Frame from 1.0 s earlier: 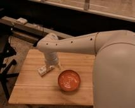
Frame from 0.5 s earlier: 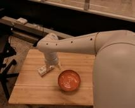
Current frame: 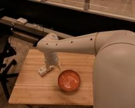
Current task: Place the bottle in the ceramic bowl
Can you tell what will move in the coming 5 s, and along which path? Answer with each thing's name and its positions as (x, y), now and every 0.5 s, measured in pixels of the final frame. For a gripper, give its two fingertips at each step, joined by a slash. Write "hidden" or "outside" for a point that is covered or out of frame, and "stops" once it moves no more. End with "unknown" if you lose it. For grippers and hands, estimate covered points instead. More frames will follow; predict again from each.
robot's right gripper: (47, 71)/(60, 70) (47, 71)/(60, 70) (47, 71)/(60, 70) (43, 71)/(56, 69) (34, 69)/(46, 68) (33, 69)/(45, 67) (35, 69)/(47, 67) (37, 69)/(48, 68) (40, 69)/(51, 68) (41, 70)/(52, 69) (41, 71)/(52, 70)

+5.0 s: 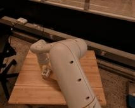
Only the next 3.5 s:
clear plastic bottle with white label: (47, 70) (47, 70) (46, 68) (49, 66) (59, 68) (67, 70) (67, 71) (69, 74)
robot's right gripper: (41, 71)/(52, 70) (42, 72)/(51, 71) (45, 70)/(47, 70) (49, 68)/(49, 68) (59, 70)/(60, 70) (62, 72)/(70, 71) (59, 72)/(73, 72) (62, 74)/(76, 74)

